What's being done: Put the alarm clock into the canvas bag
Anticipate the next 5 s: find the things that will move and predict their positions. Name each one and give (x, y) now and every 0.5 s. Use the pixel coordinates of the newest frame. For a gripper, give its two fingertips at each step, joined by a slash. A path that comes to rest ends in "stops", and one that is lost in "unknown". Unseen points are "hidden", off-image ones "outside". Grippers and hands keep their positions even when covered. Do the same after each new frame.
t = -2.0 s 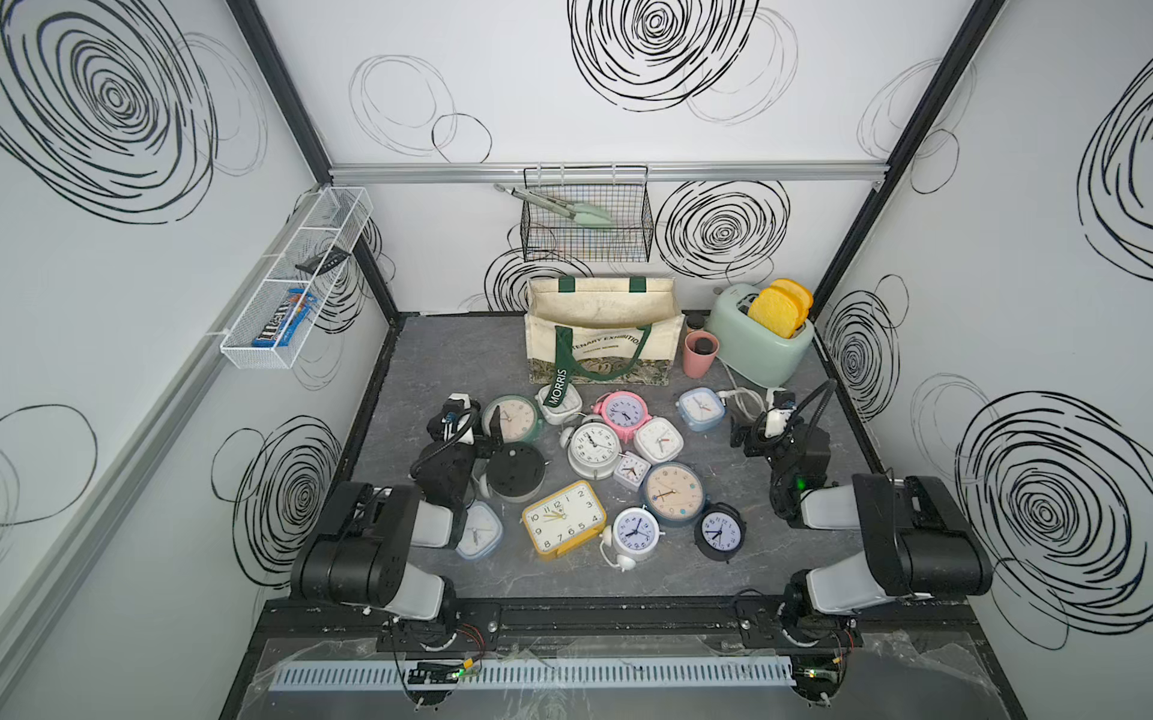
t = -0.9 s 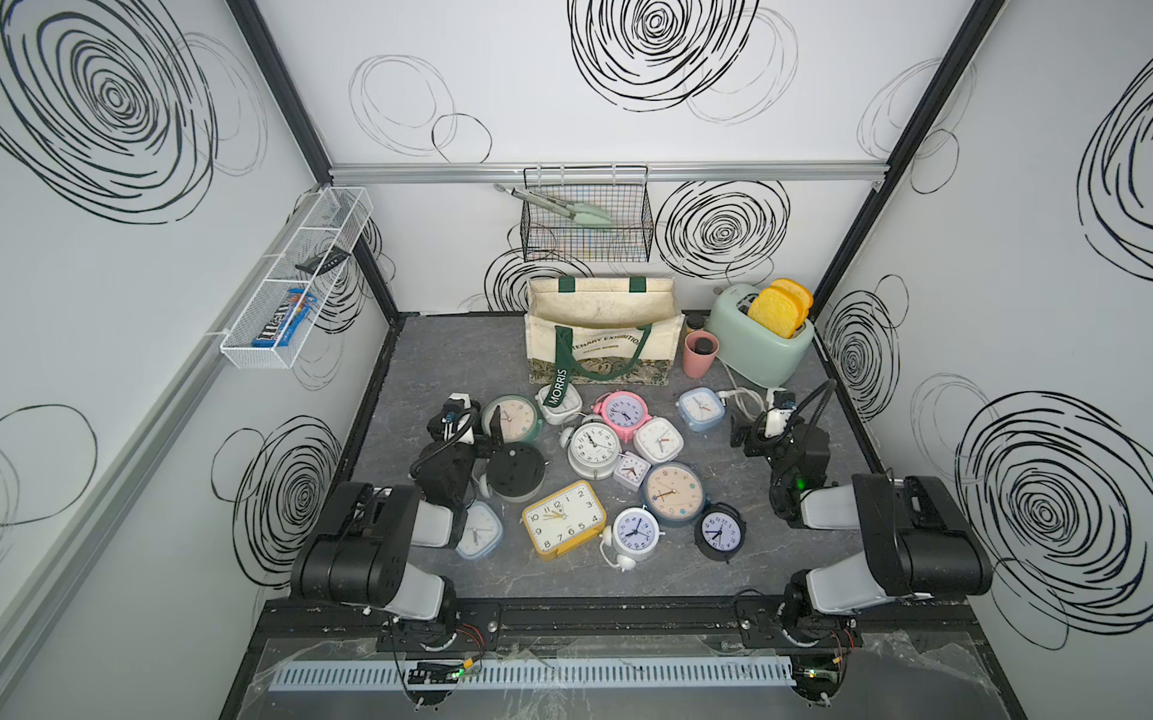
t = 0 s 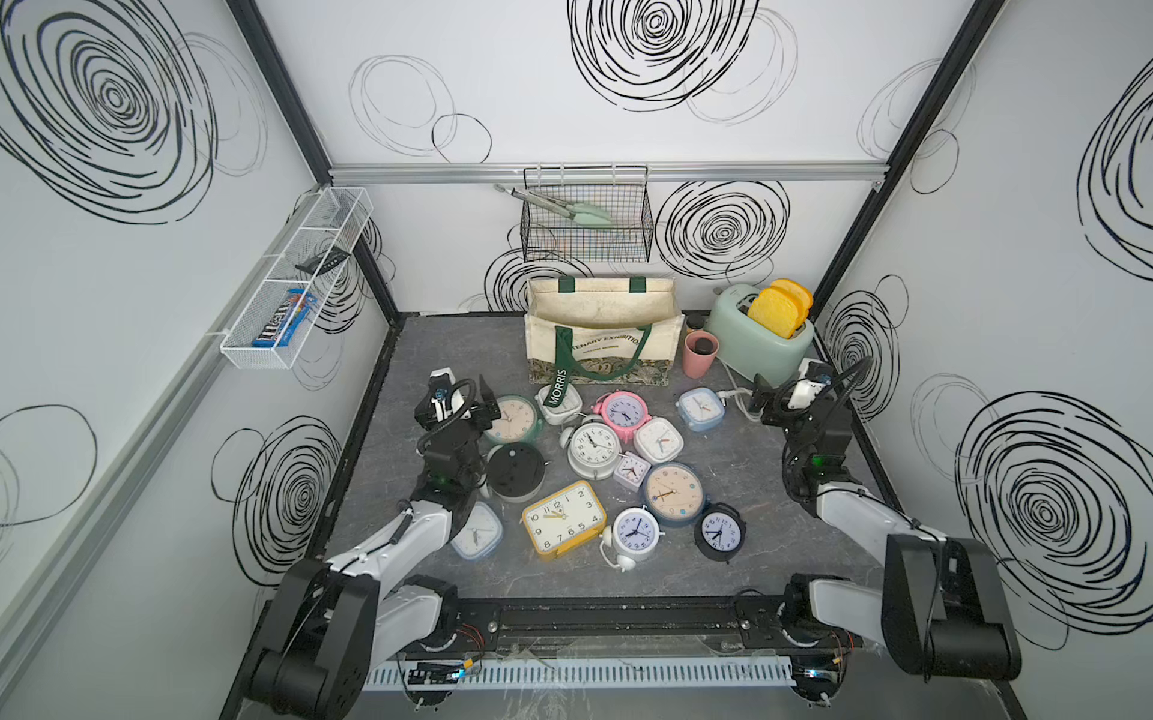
robot's left gripper: (436, 386)/(481, 376) (447, 390)/(492, 374) (499, 428)/(542, 433) (508, 431)/(552, 443) (512, 433)/(555, 446) (514, 435)/(557, 449) (515, 436)/(558, 450) (517, 436)/(559, 452) (550, 456)/(581, 482) stops
robot's right gripper: (755, 377)/(799, 383) (760, 374)/(785, 400) (701, 378)/(737, 398) (682, 382)/(722, 392) (685, 397)/(726, 404) (703, 416)/(746, 425) (695, 398)/(734, 416) stops

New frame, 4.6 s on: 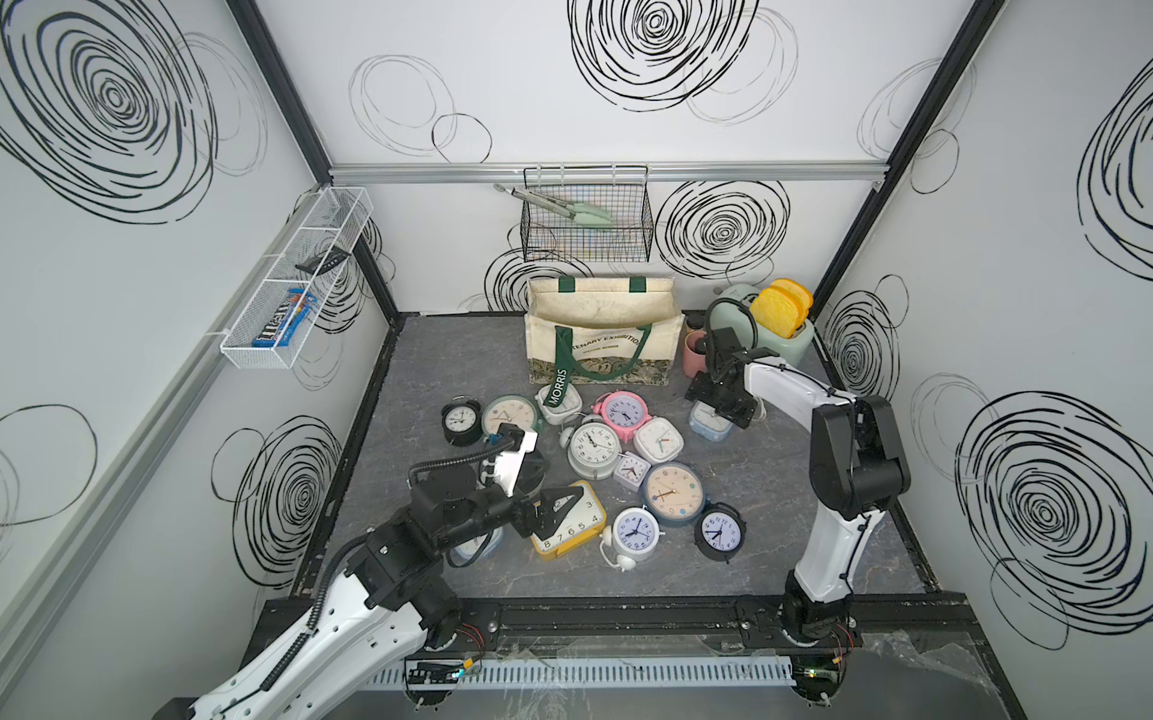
robot's left gripper: (553, 464)/(582, 490) (549, 461)/(579, 486) (549, 461)/(579, 486) (549, 461)/(579, 486) (549, 461)/(579, 486) (557, 464)/(588, 487) (604, 455)/(632, 467) (649, 436)/(666, 437) (665, 400)/(690, 398) (662, 403)/(690, 401) (669, 398)/(698, 395)

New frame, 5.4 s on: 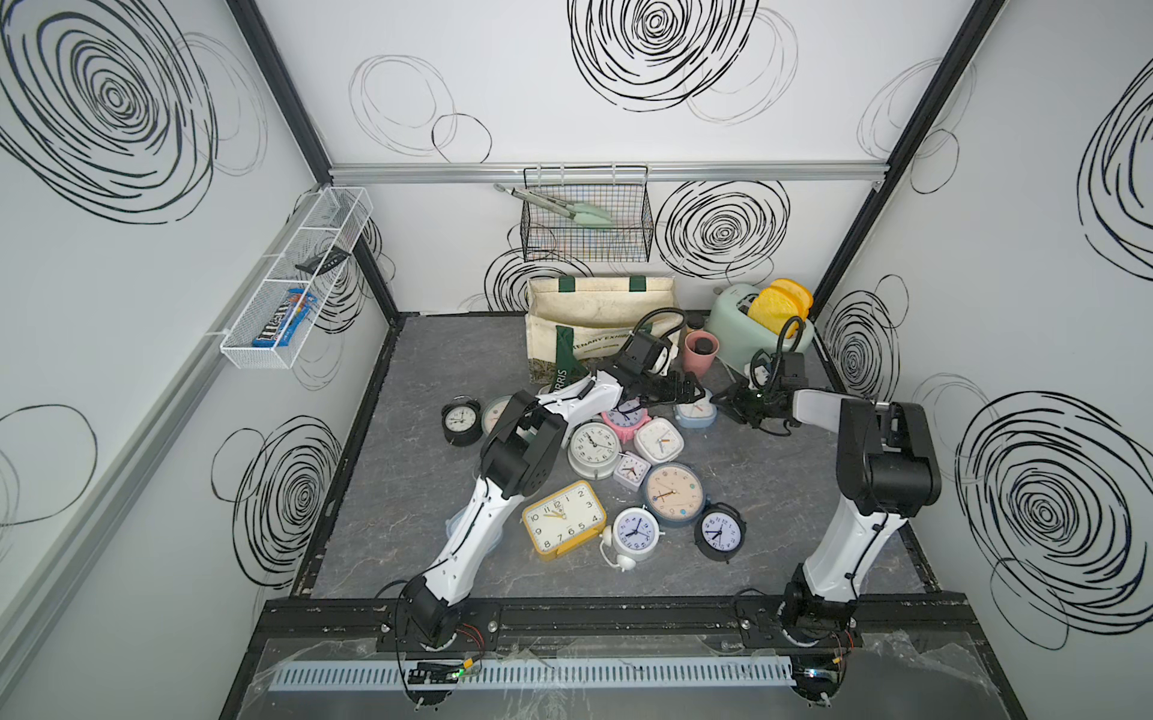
robot's left gripper: (671, 397)/(702, 393) (663, 398)/(694, 395) (669, 395)/(701, 397) (677, 400)/(708, 404) (688, 406)/(717, 410) (683, 404)/(710, 399) stops
robot's right gripper: (713, 401)/(718, 407) (713, 401)/(719, 407) (719, 402)/(725, 409) (724, 405)/(731, 412) (722, 405)/(731, 416) (712, 401)/(718, 410) (713, 403)/(718, 411) (713, 406)/(717, 413) (720, 407)/(723, 413) (724, 409)/(725, 412) (726, 422)/(726, 423)

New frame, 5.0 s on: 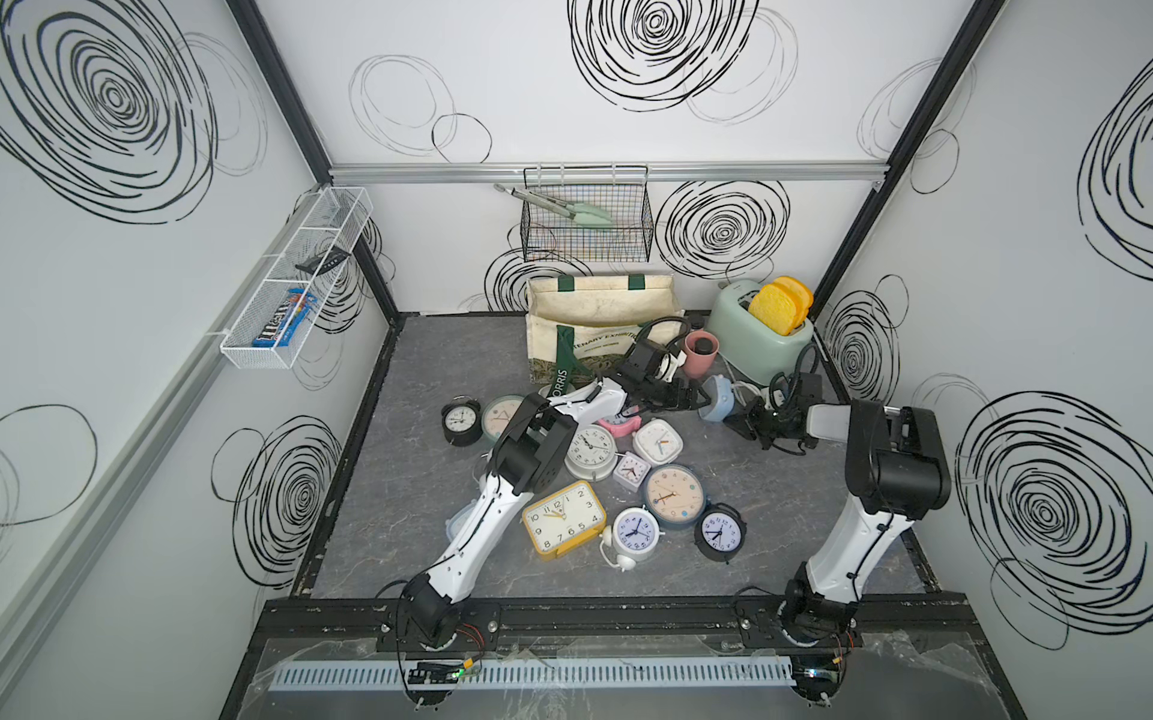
light blue square alarm clock: (715, 398) (714, 398) (712, 399) (713, 399) (712, 389) (707, 366) (659, 372) (647, 374) (643, 374) (638, 374) (596, 311)
robot's left gripper: (684, 402)/(710, 401) (683, 401)/(709, 403) (677, 400)/(703, 402) (673, 401)/(700, 402) (673, 392)/(700, 392) (632, 368)/(659, 369) (610, 384)/(629, 383) (621, 379)/(633, 377) (626, 376)/(632, 372) (614, 368)/(622, 364) (570, 291)/(580, 280)
robot's right gripper: (726, 422)/(726, 423) (729, 418)/(735, 425) (716, 381)/(745, 401) (700, 382)/(728, 390) (705, 388)/(720, 392) (707, 365)/(720, 372) (657, 363)/(661, 368) (651, 365)/(652, 372) (652, 364)/(651, 370) (650, 357)/(650, 371) (663, 361)/(687, 371)

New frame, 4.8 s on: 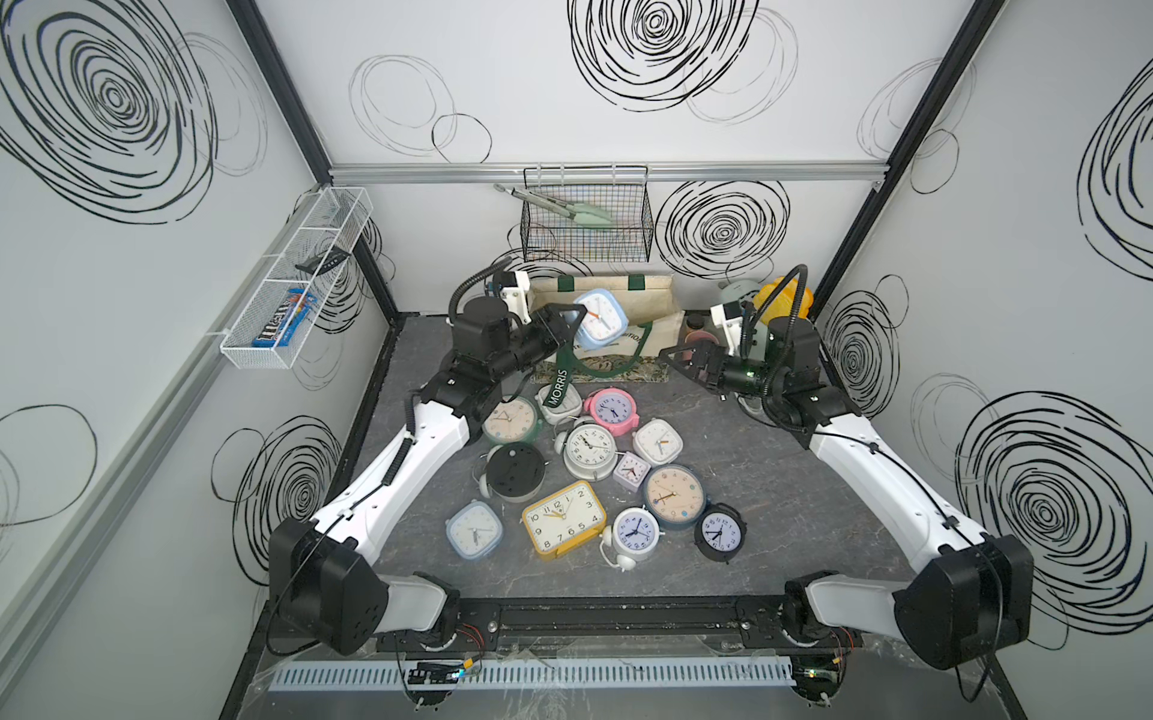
light blue square alarm clock: (598, 319) (593, 299) (597, 313) (603, 327) (600, 339) (589, 346) hidden hidden hidden hidden hidden
robot's left gripper: (577, 320)/(587, 313) (576, 296)/(587, 285) (590, 306)/(602, 297) (598, 325)/(611, 319) (598, 334)/(617, 325) (590, 313)/(621, 300) (571, 307)/(608, 297) (542, 383)/(578, 383) (547, 420)/(580, 423) (548, 427)/(581, 433) (550, 429)/(582, 436)
robot's right gripper: (659, 354)/(675, 366) (668, 375)/(696, 384) (669, 394)/(700, 402) (674, 399)/(705, 406) (678, 402)/(710, 409) (669, 409)/(704, 415) (646, 431)/(683, 426) (651, 453)/(687, 438) (646, 454)/(681, 437) (643, 451)/(676, 432) (638, 440)/(671, 421)

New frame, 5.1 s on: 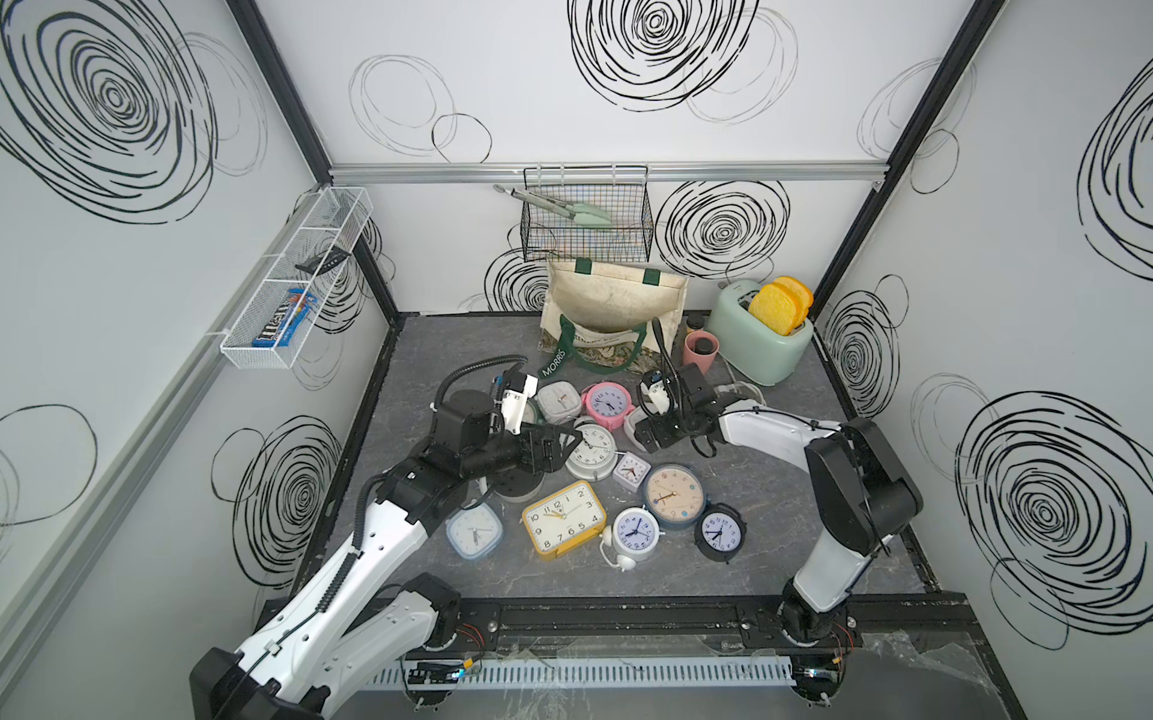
white square alarm clock: (649, 428) (643, 428) (638, 430) (638, 430) (638, 430) (632, 416) (627, 412) (625, 418) (620, 421) (605, 414) (554, 372)
robot's left gripper: (550, 429)/(582, 436) (550, 432)/(582, 439) (548, 434)/(579, 442) (544, 435)/(576, 441) (542, 433)/(573, 438) (555, 429)/(585, 430) (586, 409)/(618, 415) (599, 418)/(622, 421) (608, 421)/(620, 421) (604, 420)/(616, 419) (534, 386)/(544, 378)
robot's right gripper: (636, 438)/(668, 420) (628, 436)/(662, 420) (621, 443)/(656, 426) (620, 442)/(655, 426) (621, 441)/(655, 427) (630, 424)/(665, 408) (614, 443)/(640, 408) (612, 448)/(637, 410) (611, 453)/(635, 413) (616, 452)/(644, 412) (640, 427)/(675, 397)

